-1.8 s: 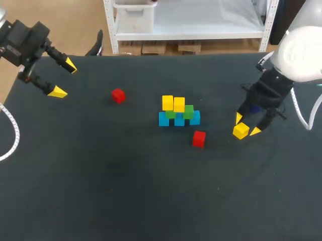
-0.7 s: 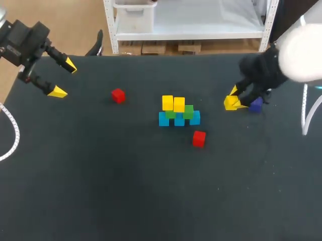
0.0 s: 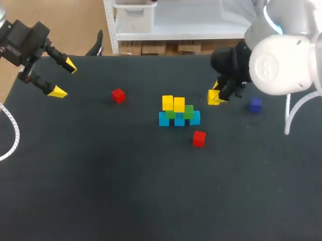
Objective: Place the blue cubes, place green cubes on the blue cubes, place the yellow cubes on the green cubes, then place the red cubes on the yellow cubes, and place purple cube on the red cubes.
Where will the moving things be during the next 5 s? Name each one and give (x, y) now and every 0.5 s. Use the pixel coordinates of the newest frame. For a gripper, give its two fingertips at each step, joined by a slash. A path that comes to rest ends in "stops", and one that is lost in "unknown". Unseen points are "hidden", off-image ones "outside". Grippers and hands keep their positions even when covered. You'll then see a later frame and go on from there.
yellow cube: (214, 97) (205, 99) (200, 101) (196, 103) (193, 104) (192, 104) stops
robot's right gripper: (216, 100)/(216, 92) (207, 102)/(207, 94) (201, 105)/(201, 97) (198, 106)/(197, 98) (196, 106)/(195, 98) (194, 107)/(193, 99) (194, 107)/(193, 99) (194, 107)/(193, 99) (193, 107)/(193, 99) (195, 109)/(193, 89) (209, 102)/(209, 90)

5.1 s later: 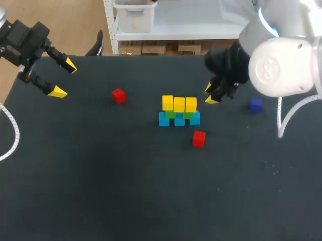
robot's right gripper: (208, 102)/(208, 93) (206, 102)/(206, 102) (201, 105)/(201, 105) (200, 105)/(200, 104) (199, 105)/(199, 105) (211, 105)/(211, 104) (224, 114)/(220, 97) (229, 132)/(229, 110) (217, 144)/(220, 121) (207, 152)/(212, 128) (201, 150)/(206, 127)

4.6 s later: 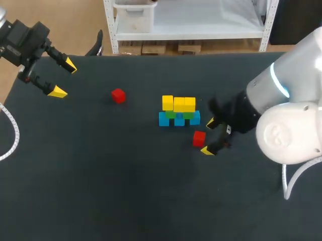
red cube: (199, 139) (200, 137) (202, 136) (203, 134) (209, 112) (215, 90) (199, 89) (192, 93) (187, 96) stops
robot's right gripper: (205, 151)/(210, 128) (201, 150)/(206, 128) (201, 144)/(203, 130) (204, 139)/(206, 131) (222, 116)/(223, 109) (217, 96)/(217, 88) (201, 93)/(201, 85) (193, 100)/(192, 92) (189, 102)/(189, 94) stops

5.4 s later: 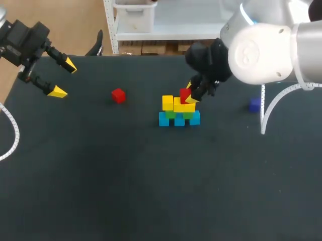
robot's right gripper: (189, 101)/(188, 94) (189, 102)/(188, 94) (189, 106)/(188, 90) (187, 107)/(186, 85) (183, 106)/(182, 83) (181, 104)/(180, 81) (180, 103)/(179, 80) (179, 101)/(178, 79) (182, 98)/(181, 75) (223, 86)/(225, 64) (268, 94)/(265, 71)

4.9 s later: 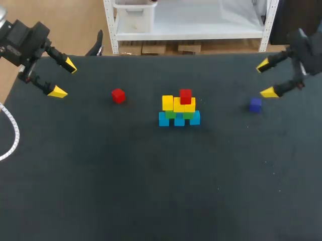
red cube: (118, 96) (118, 96) (118, 96) (118, 96) (118, 96) (118, 96) (118, 96) (118, 96) (118, 96) (118, 96) (121, 85)
robot's left gripper: (74, 71)/(65, 94) (74, 71)/(65, 94) (78, 71)/(67, 95) (112, 76)/(94, 99) (129, 81)/(108, 99) (131, 82)/(111, 96) (127, 85)/(105, 99) (127, 86)/(109, 98) (125, 91)/(113, 99) (122, 93)/(115, 98) (123, 82)/(118, 87)
robot's right gripper: (261, 93)/(258, 70) (286, 99)/(284, 77) (288, 101)/(286, 79) stops

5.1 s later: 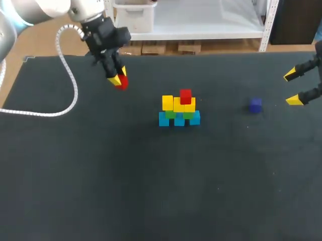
red cube: (121, 82) (127, 78) (136, 82) (145, 86) (157, 88) (163, 89) (165, 88) (168, 89) (170, 90) stops
robot's left gripper: (124, 79)/(120, 84) (129, 75)/(127, 79) (137, 86)/(135, 91) (144, 85)/(143, 92) (156, 81)/(157, 91) (163, 83)/(163, 93) (165, 82)/(164, 91) (169, 84)/(168, 92) (170, 86)/(169, 94) (171, 87)/(171, 95) (172, 88)/(172, 96)

